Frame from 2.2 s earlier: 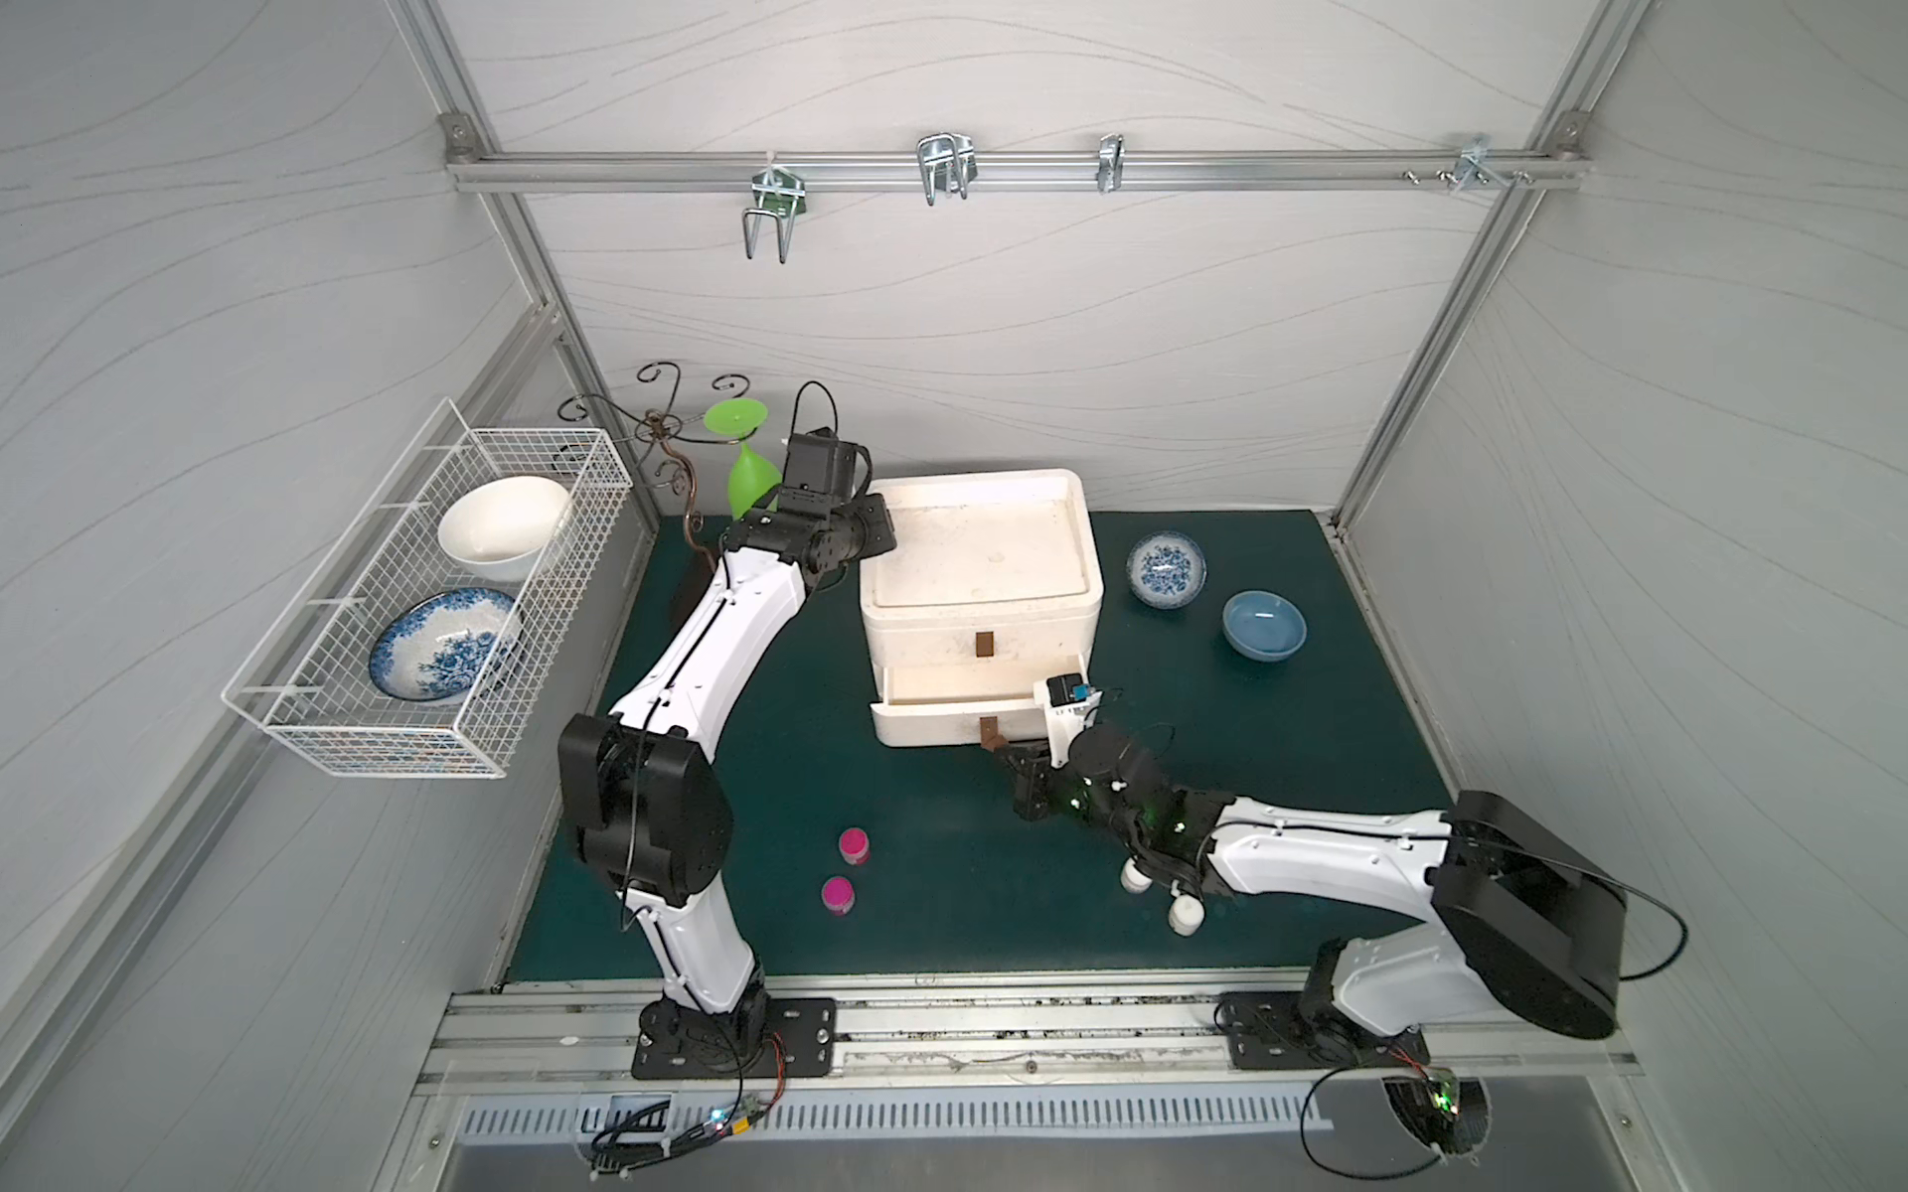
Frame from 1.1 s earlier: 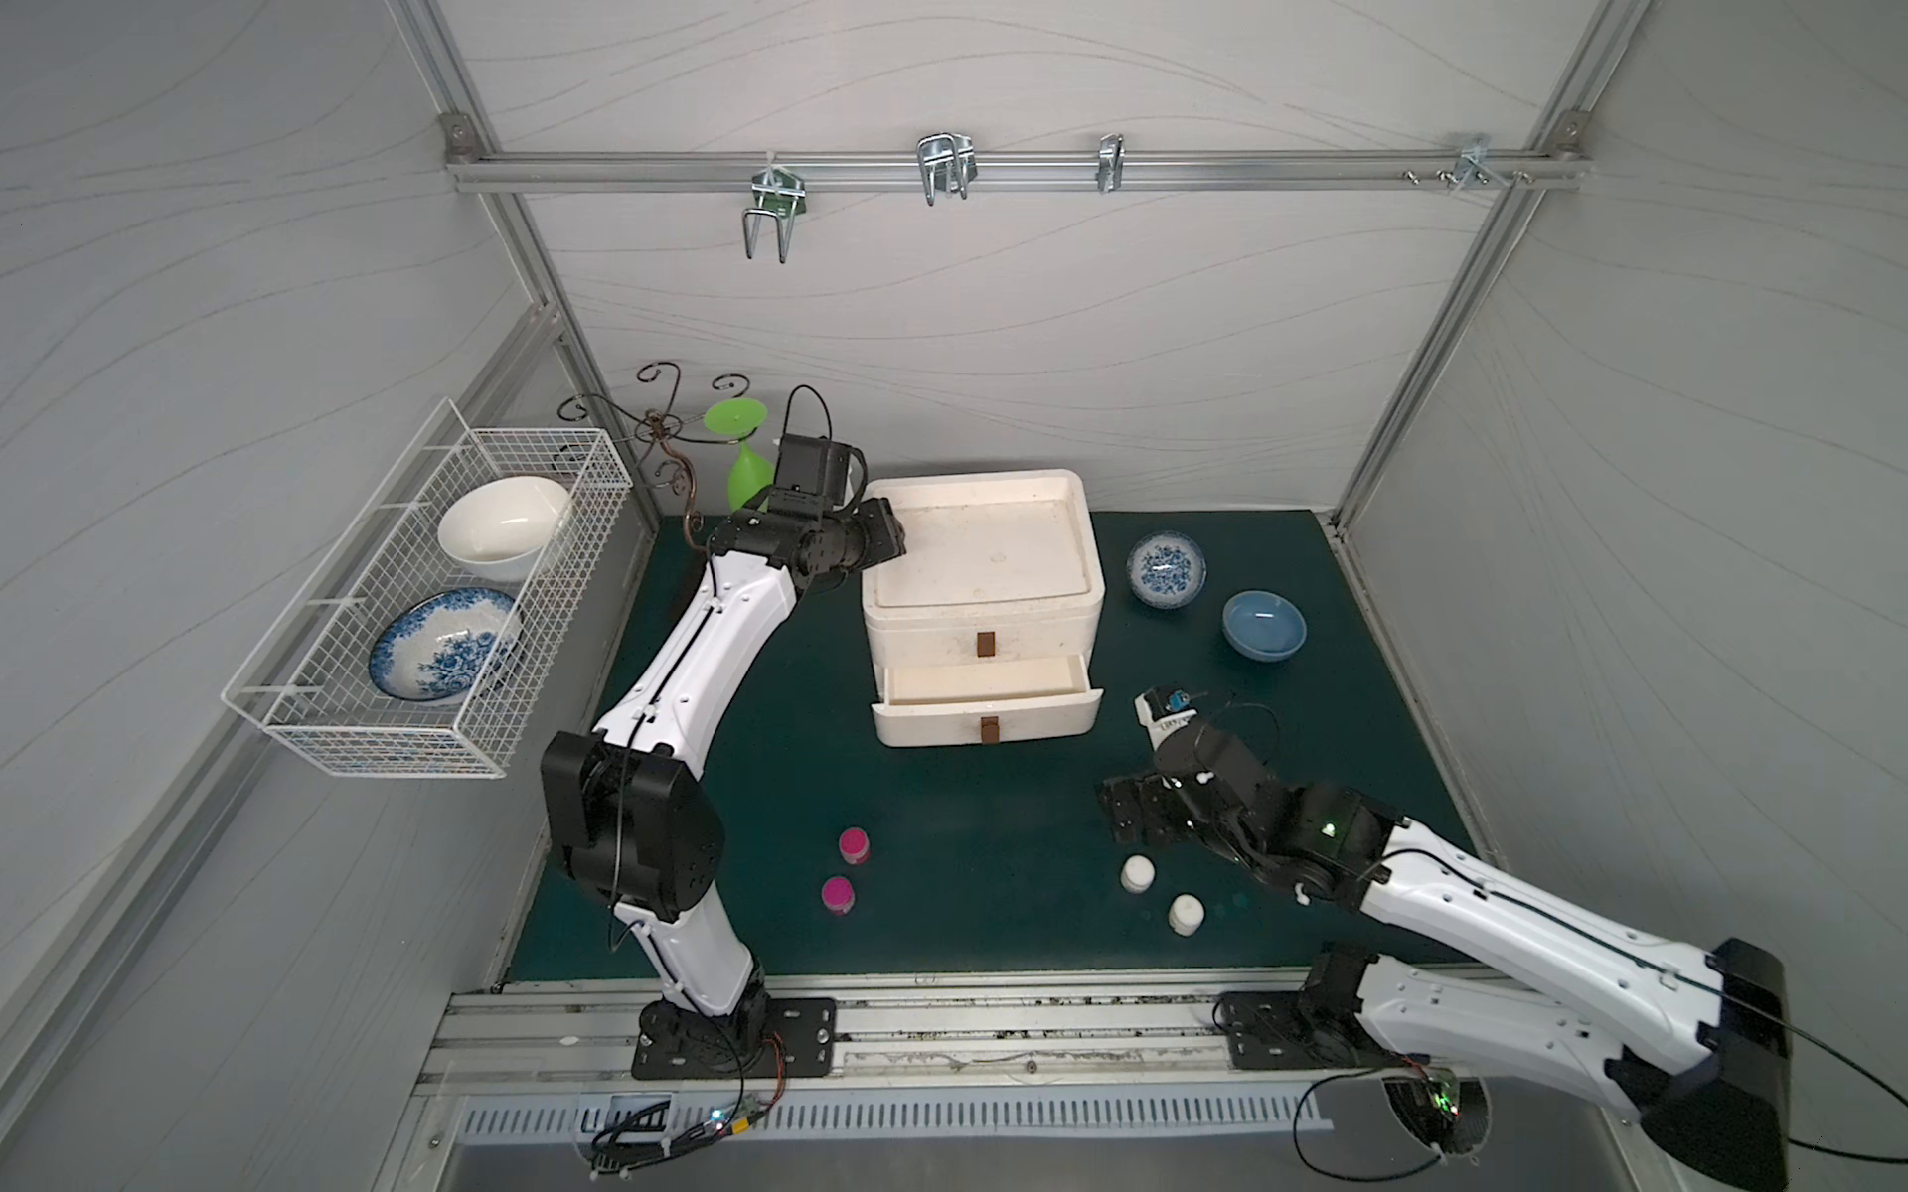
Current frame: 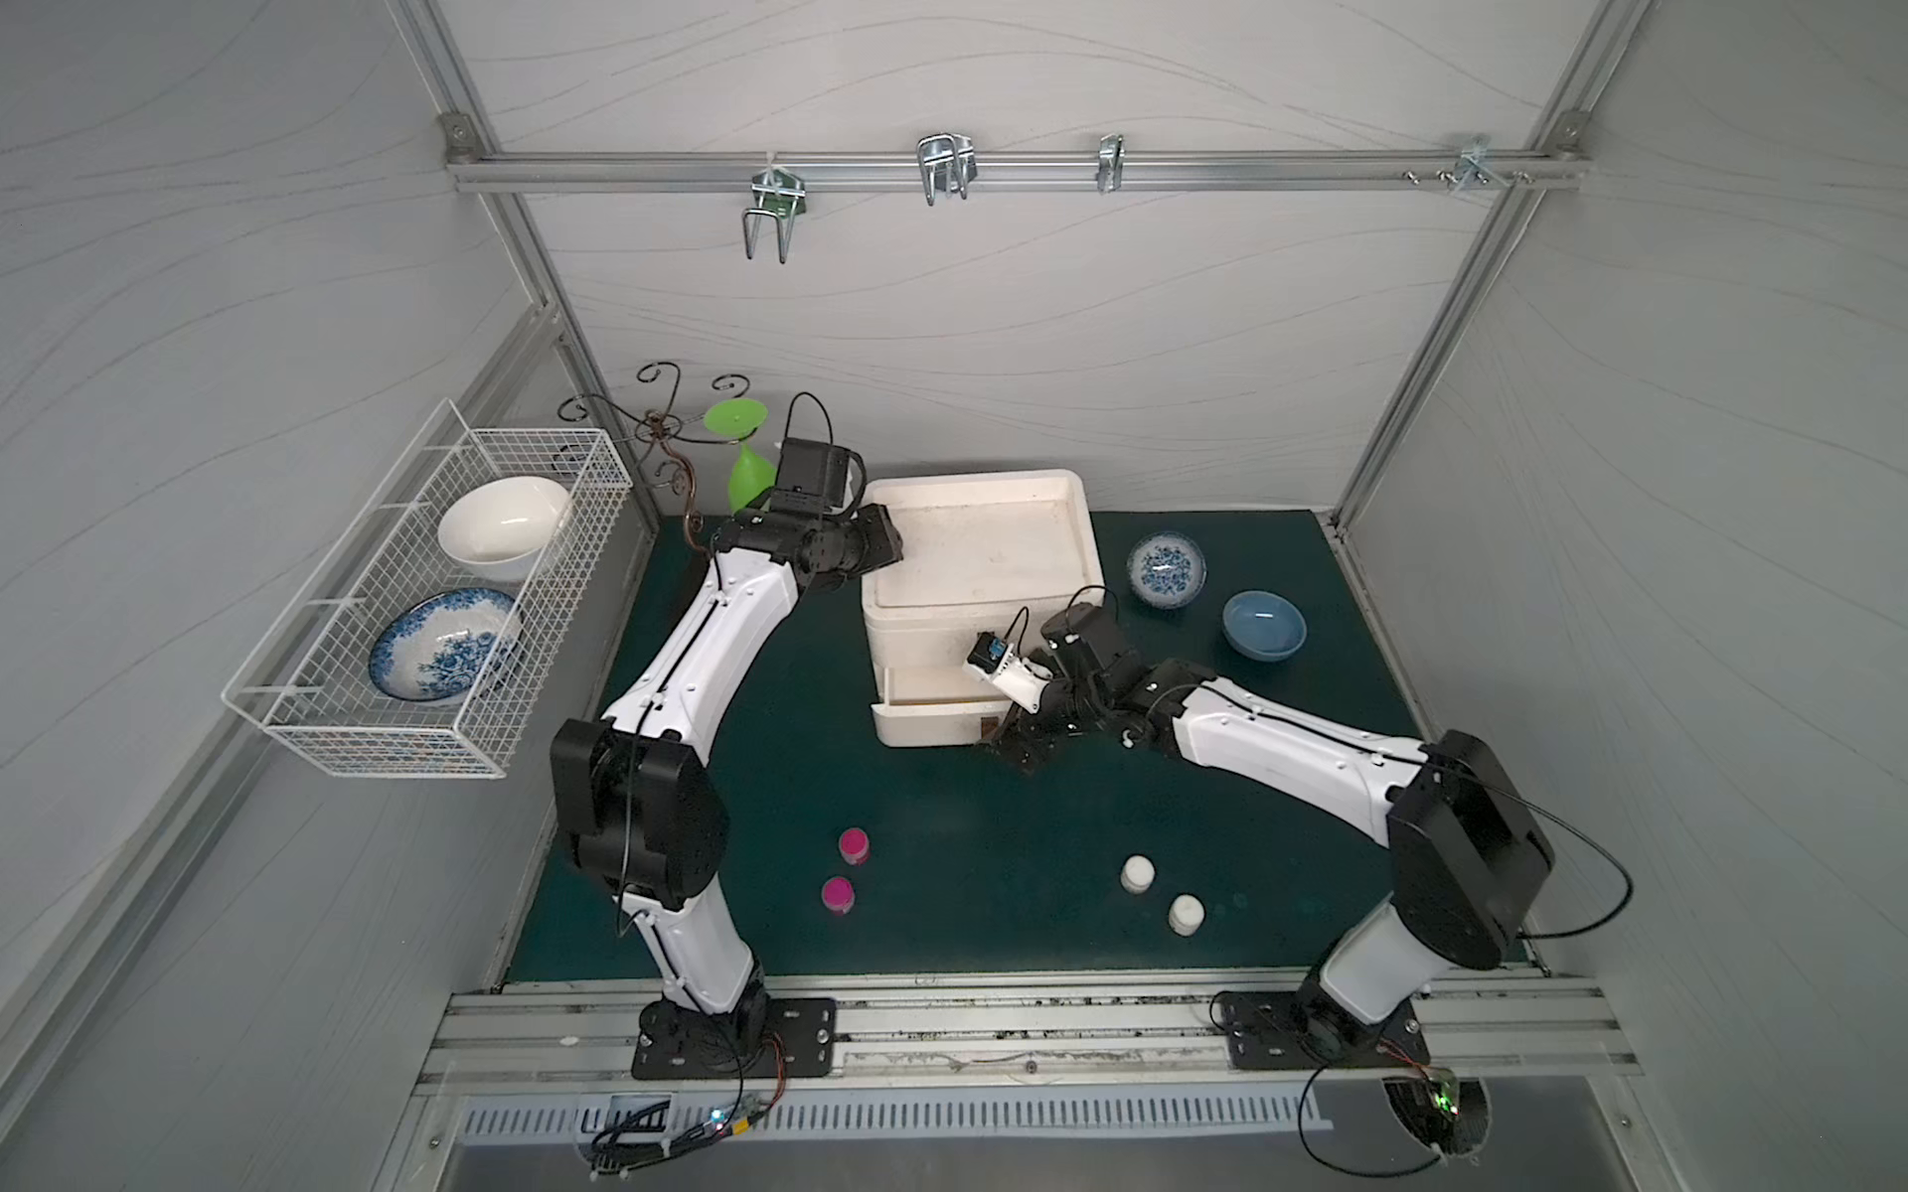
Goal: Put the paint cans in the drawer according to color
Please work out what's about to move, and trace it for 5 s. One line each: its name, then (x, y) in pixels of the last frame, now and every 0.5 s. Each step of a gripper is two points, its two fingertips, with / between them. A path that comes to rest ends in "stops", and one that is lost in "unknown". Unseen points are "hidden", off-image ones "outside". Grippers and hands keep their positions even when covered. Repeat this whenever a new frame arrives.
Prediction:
left gripper: (888, 513)/(903, 554) (886, 513)/(900, 554) (886, 511)/(900, 553) (882, 542)/(890, 588) (850, 721)/(838, 784) (844, 766)/(832, 831) stops
right gripper: (990, 742)/(996, 727) (980, 758)/(992, 743) (1004, 775)/(1012, 758) (1122, 794)/(1120, 774) (1184, 891)/(1219, 903) (1172, 916)/(1212, 930) (1165, 920)/(1207, 934) (1161, 867)/(1200, 882) (1106, 769)/(1140, 784) (1036, 711)/(1068, 726) (1013, 697)/(1043, 712)

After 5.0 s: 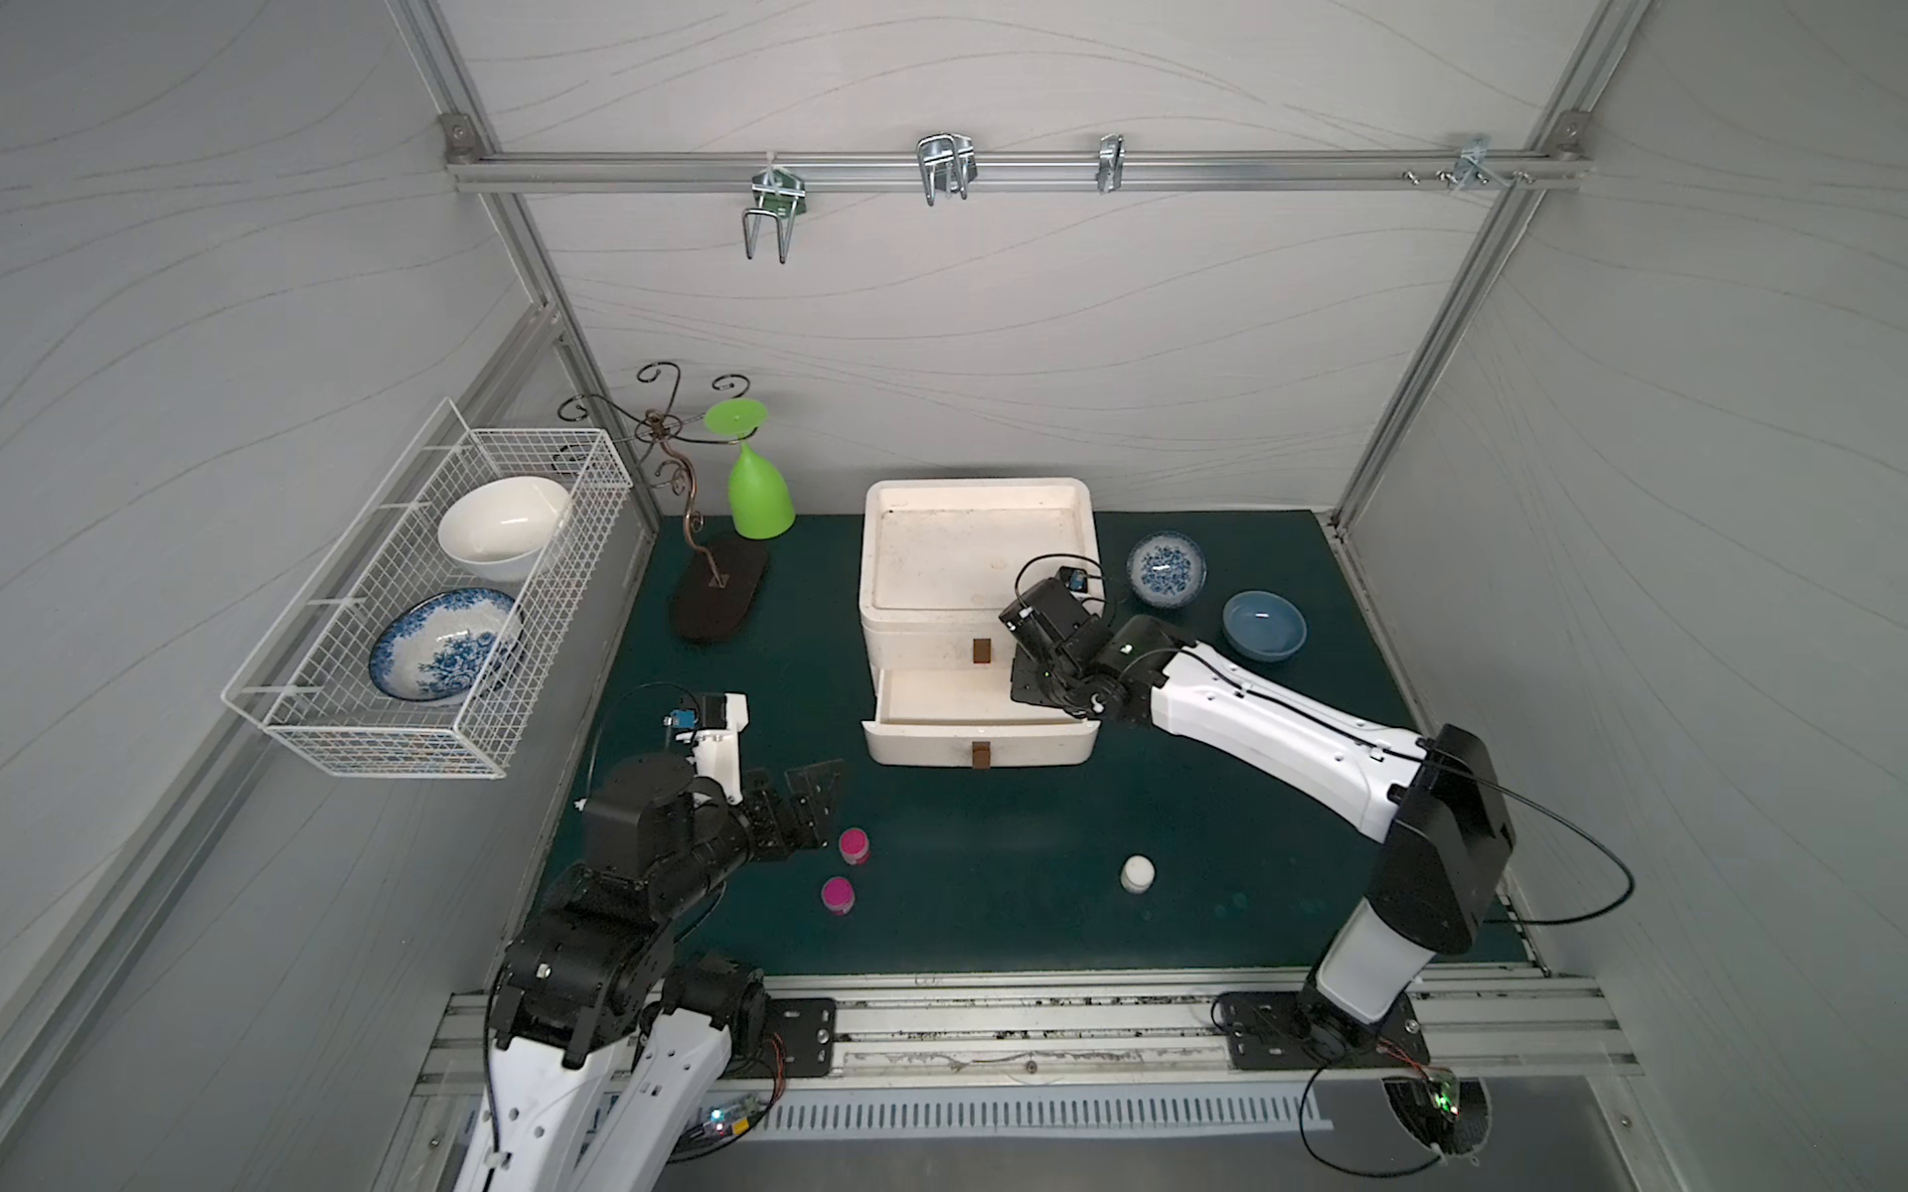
white paint can: (1136, 873) (1136, 873) (1136, 873) (1136, 873) hidden (1097, 787) hidden hidden hidden hidden (948, 709)
left gripper: (841, 766)/(829, 831) (839, 767)/(827, 834) (838, 769)/(826, 837) (838, 769)/(826, 837) (838, 769)/(826, 837) (838, 769)/(826, 837) (840, 769)/(828, 837) (839, 769)/(827, 837) (841, 767)/(828, 835) (845, 755)/(834, 819) (856, 665)/(852, 719)
right gripper: (1011, 694)/(1040, 709) (1050, 740)/(1084, 754) (1089, 787)/(1127, 799) (1133, 884)/(1172, 899) (1122, 899)/(1161, 909) (1098, 823)/(1130, 858) (1010, 782)/(1049, 811) (961, 731)/(1007, 751) (950, 717)/(999, 730) (951, 725)/(1002, 735) (1005, 771)/(1045, 774)

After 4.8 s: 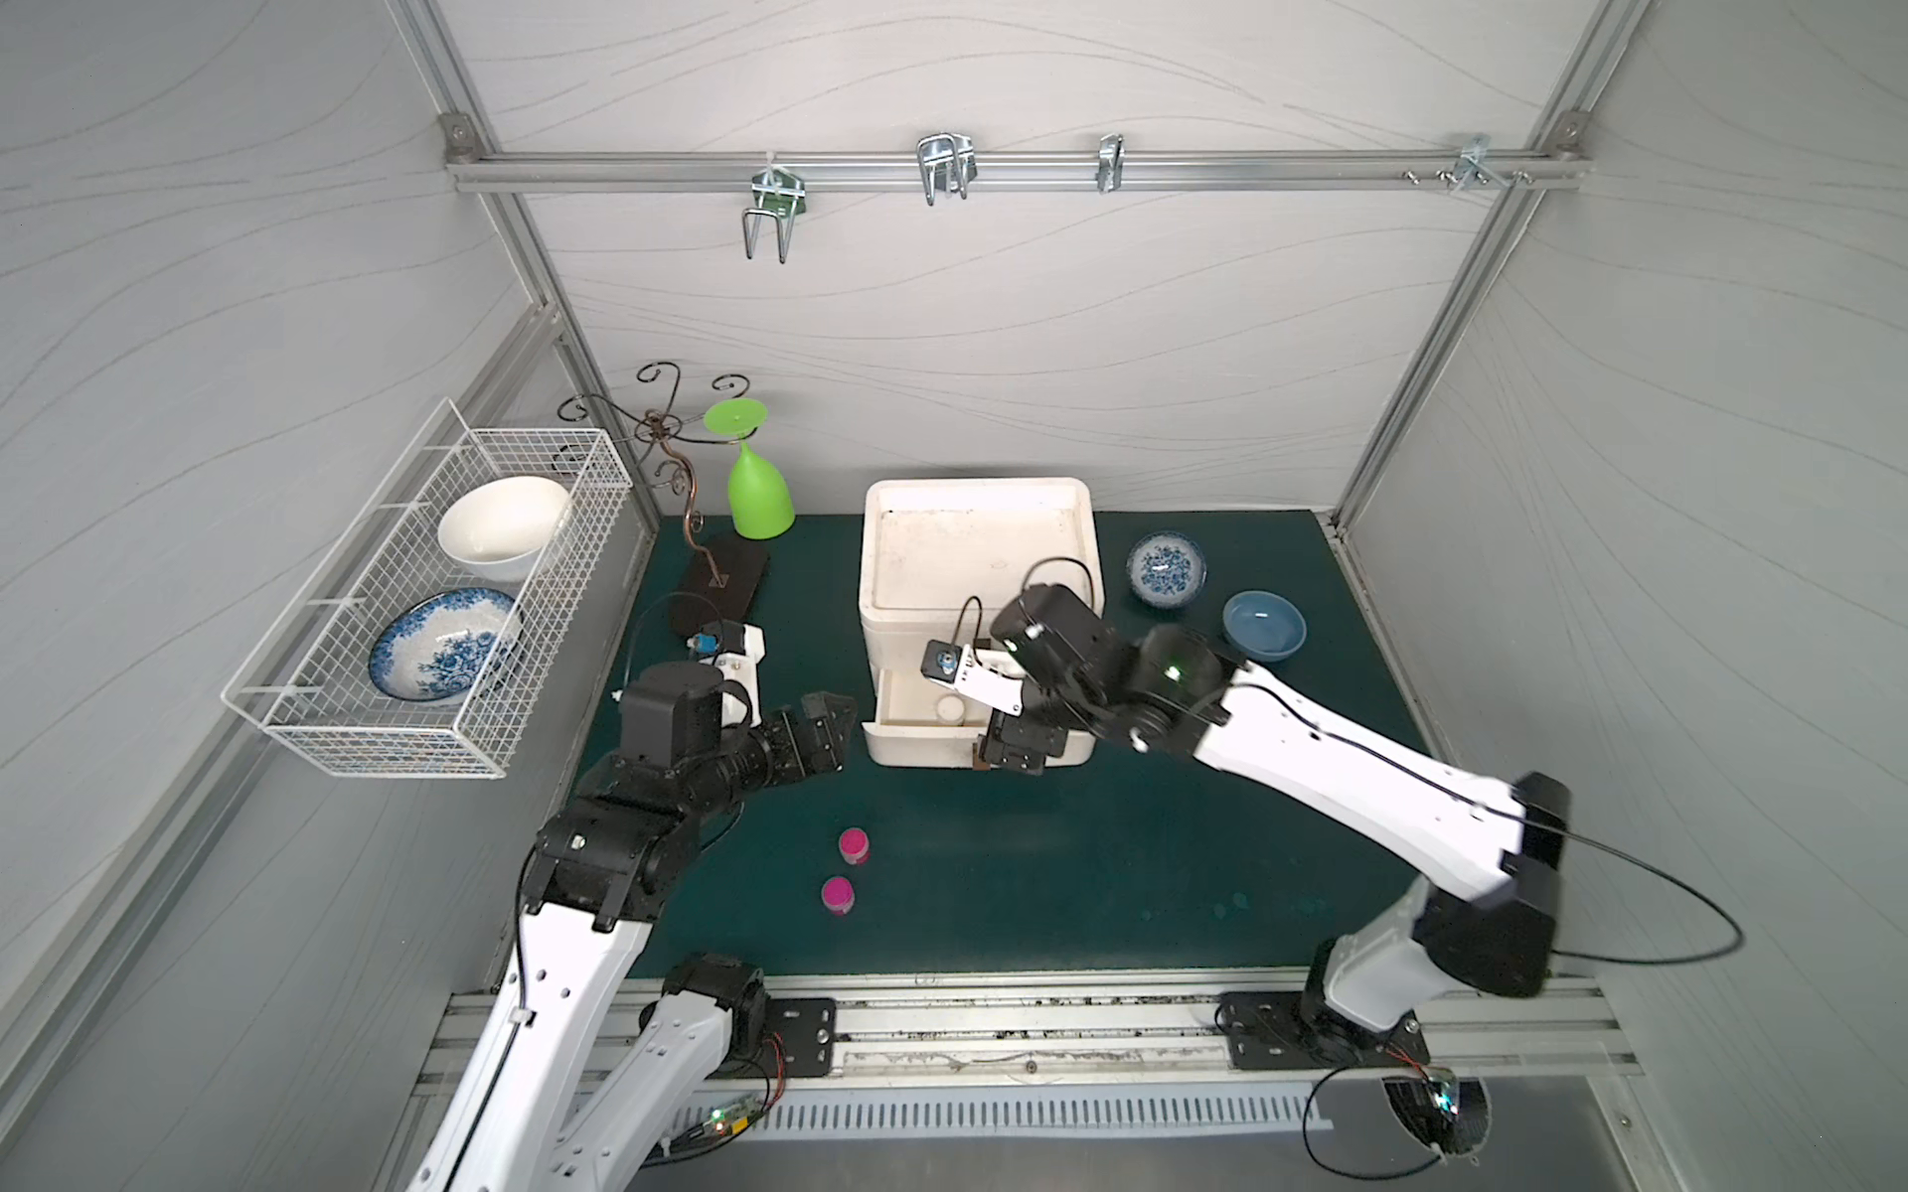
white drawer with brown handle: (981, 715) (981, 715) (981, 715) (981, 715) (981, 710) (979, 693) (977, 679) stops
left gripper: (853, 703)/(844, 760) (864, 590)/(868, 639) (873, 521)/(884, 566) (877, 521)/(886, 566) (877, 521)/(886, 566) (875, 520)/(884, 565) (871, 519)/(880, 563) (864, 519)/(875, 563) stops
right gripper: (978, 757)/(1031, 772) (1060, 800)/(1071, 779) (1063, 842)/(1048, 802) (974, 855)/(959, 816) (938, 829)/(923, 792) (924, 788)/(911, 754) (933, 777)/(922, 743) (978, 812)/(968, 774) (990, 806)/(978, 767) (978, 766)/(977, 734) (967, 735)/(981, 714)

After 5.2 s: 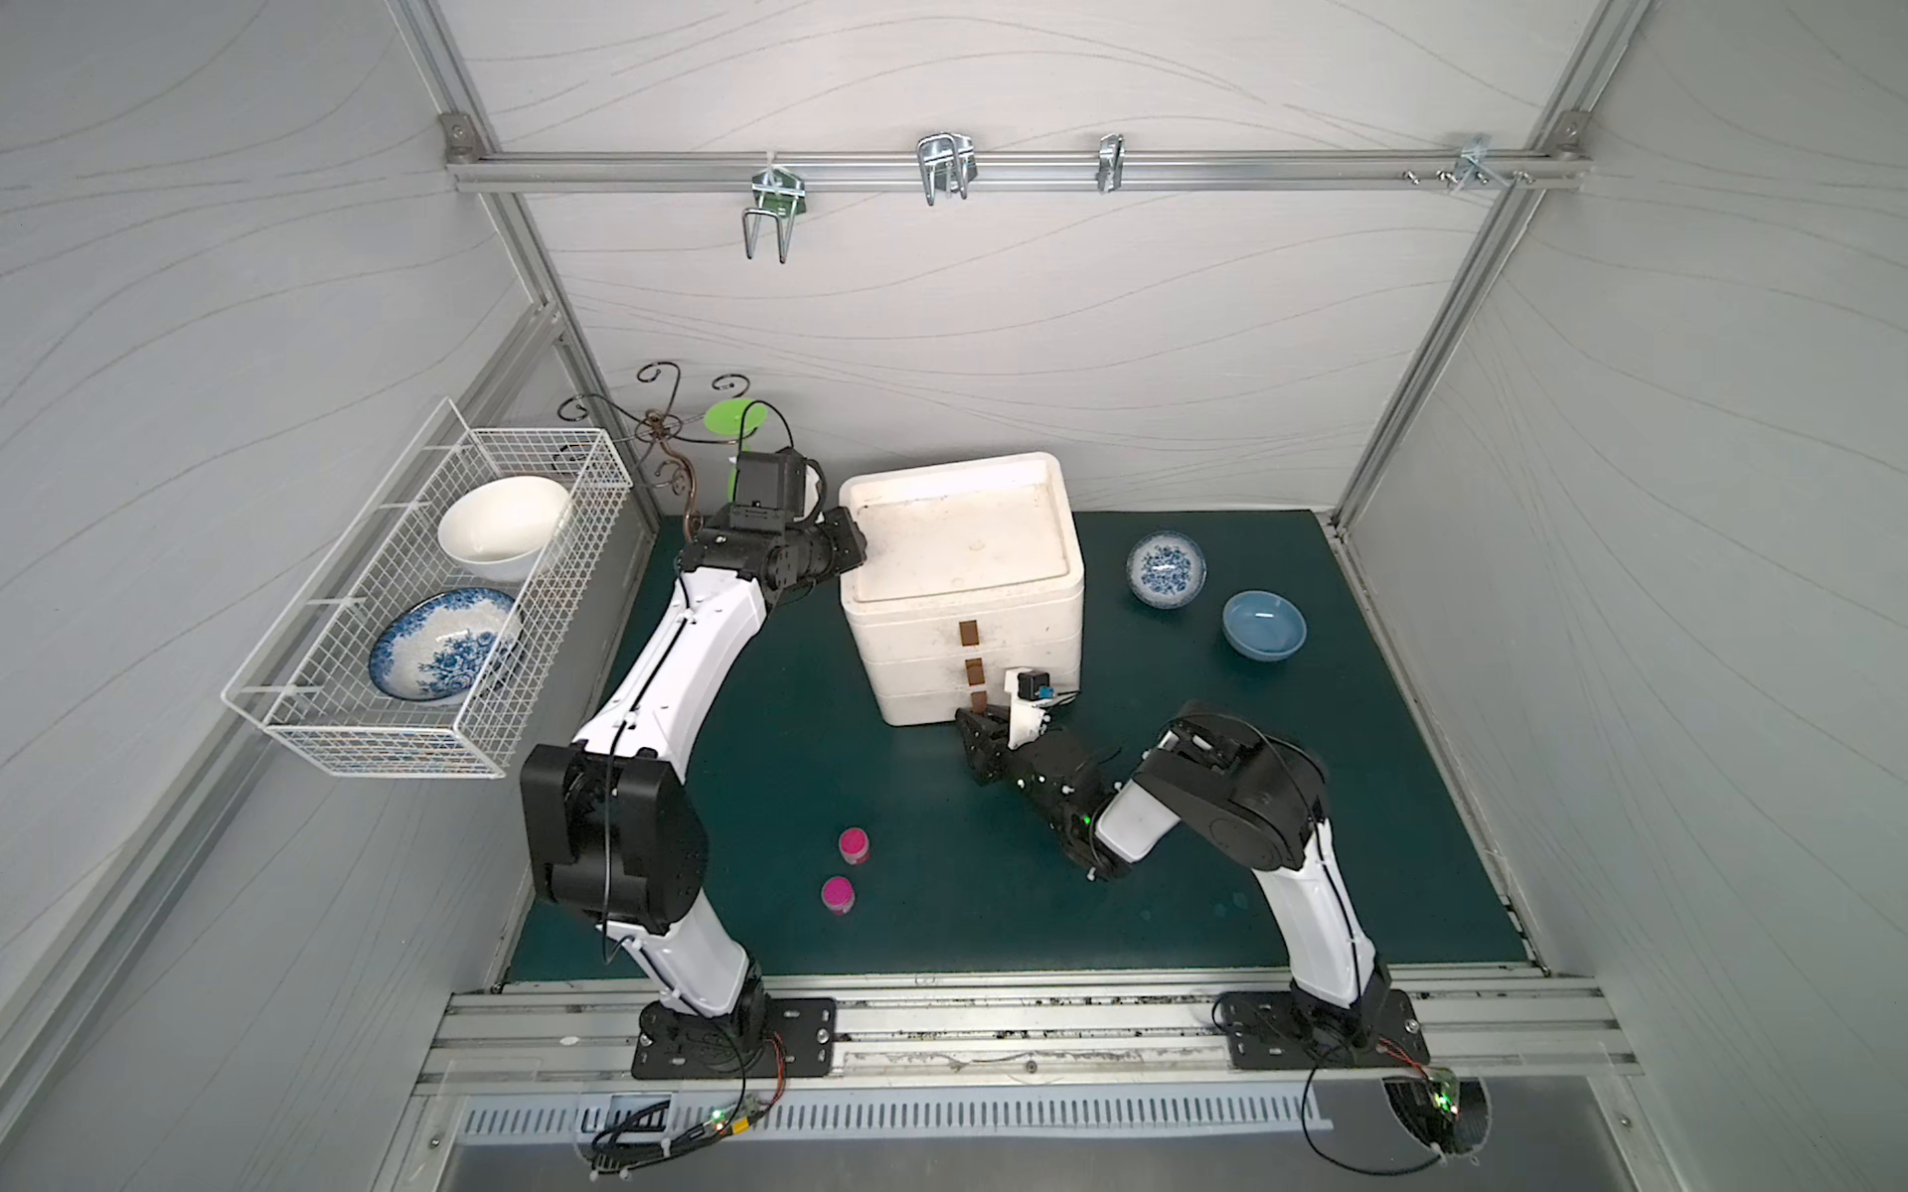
white drawer with brown handle: (978, 700) (983, 715) (989, 729) (1002, 739) stops
pink paint can: (853, 846) (853, 846) (853, 846) (853, 846) (853, 846) (853, 846) (853, 846) hidden hidden hidden (903, 793)
left gripper: (850, 516)/(865, 557) (843, 519)/(860, 559) (842, 520)/(860, 560) (865, 513)/(879, 557) (879, 513)/(891, 557) (853, 513)/(870, 554) (799, 751)/(799, 819) (772, 790)/(775, 876) stops
right gripper: (963, 727)/(981, 709) (976, 757)/(991, 739) (991, 783)/(1003, 766) (1014, 796)/(1026, 781) (987, 828)/(1005, 805) (984, 903)/(960, 864) (942, 915)/(906, 876) (865, 900)/(829, 861) (867, 878)/(832, 844) (873, 884)/(837, 849) (923, 846)/(888, 797)

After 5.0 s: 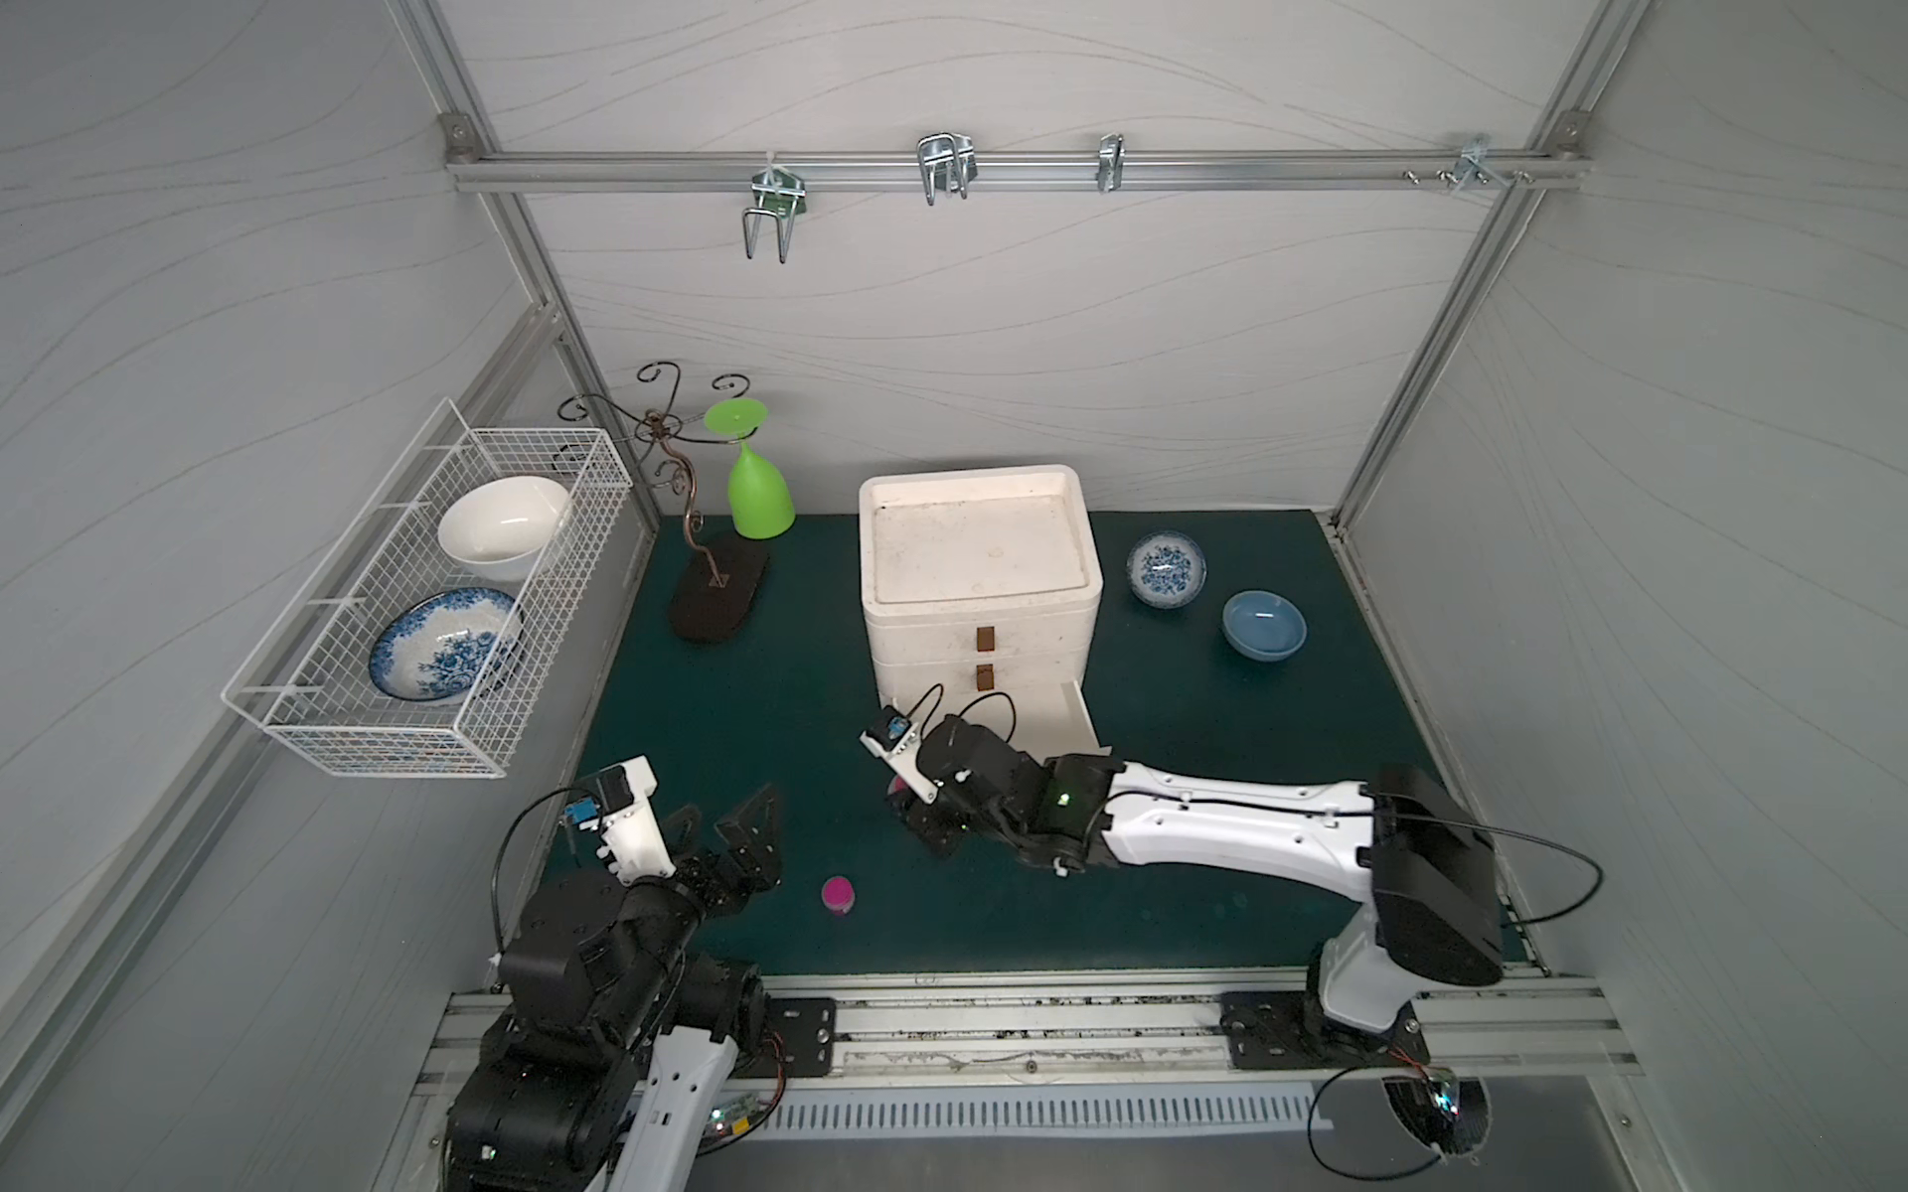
pink paint can: (903, 793) hidden hidden hidden (930, 748) stops
pink paint can: (838, 894) (838, 894) (838, 894) (838, 894) (838, 894) (838, 894) hidden hidden hidden hidden (1020, 736)
left gripper: (775, 790)/(778, 873) (779, 786)/(783, 865) (783, 782)/(788, 858) (799, 815)/(817, 854) (816, 886)/(854, 874) (823, 903)/(867, 889) (836, 892)/(878, 880) (934, 798)/(969, 780) (986, 763)/(1023, 746) (1005, 752)/(1048, 741) (999, 725)/(1047, 708)
right gripper: (927, 843)/(891, 793) (931, 827)/(896, 782) (935, 810)/(902, 772) (994, 863)/(960, 819) (1109, 927)/(1073, 863) (1146, 927)/(1101, 844) (1127, 927)/(1082, 849) (1153, 907)/(1112, 824) (1164, 897)/(1128, 814) stops

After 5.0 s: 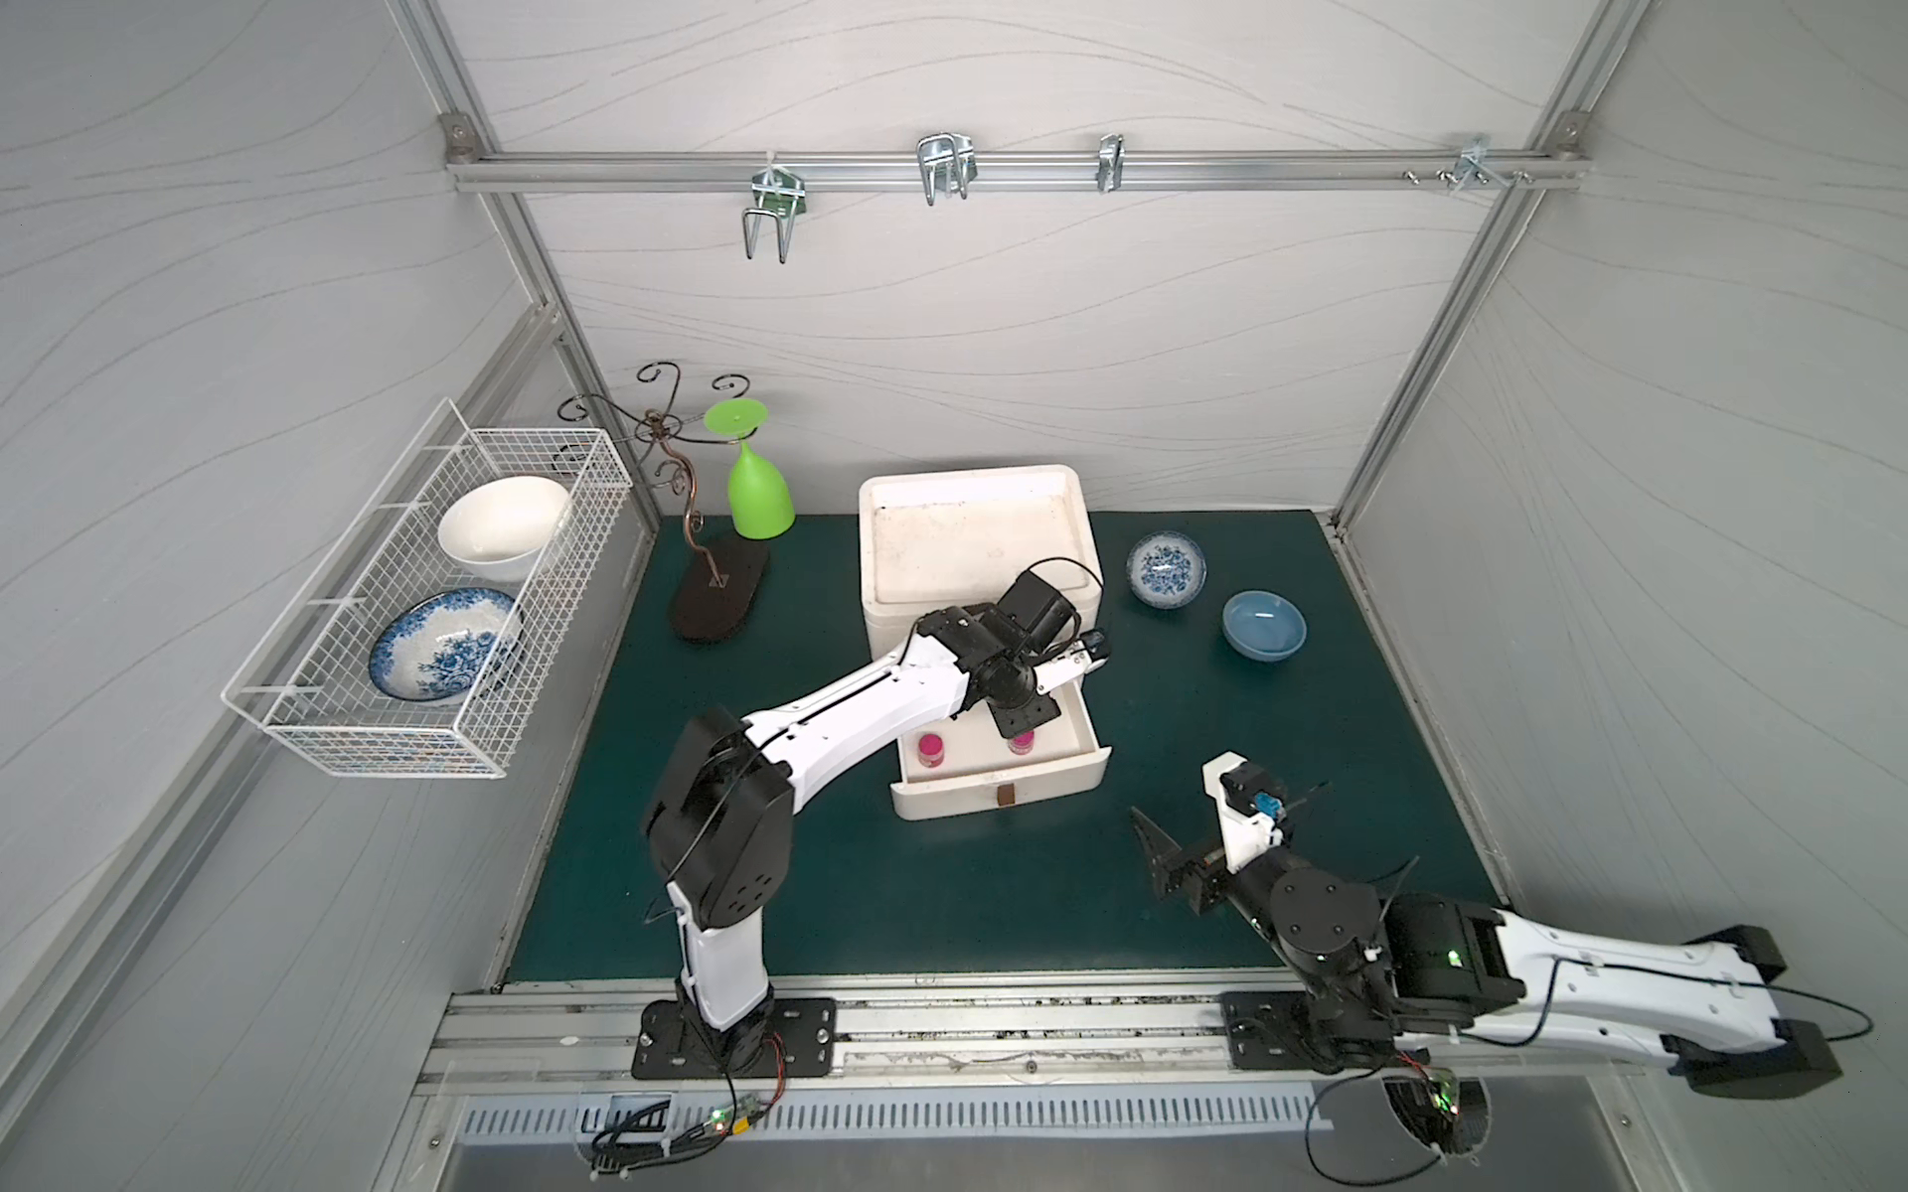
left gripper: (1005, 736)/(1055, 715) (920, 572)/(934, 600) (893, 499)/(894, 544) (899, 502)/(902, 545) (901, 513)/(904, 558) (903, 516)/(906, 560) (906, 516)/(909, 561) (909, 516)/(912, 563) (906, 513)/(909, 560) (909, 512)/(914, 560) (921, 510)/(930, 560)
right gripper: (1163, 891)/(1130, 805) (1146, 889)/(1115, 813) (1126, 888)/(1098, 820) (1112, 887)/(1087, 822) (1088, 886)/(1070, 825) (1015, 887)/(1006, 838) (970, 852)/(961, 814) (942, 796)/(933, 760) (947, 809)/(936, 771) (1045, 825)/(1031, 765) (1210, 814)/(1201, 739)

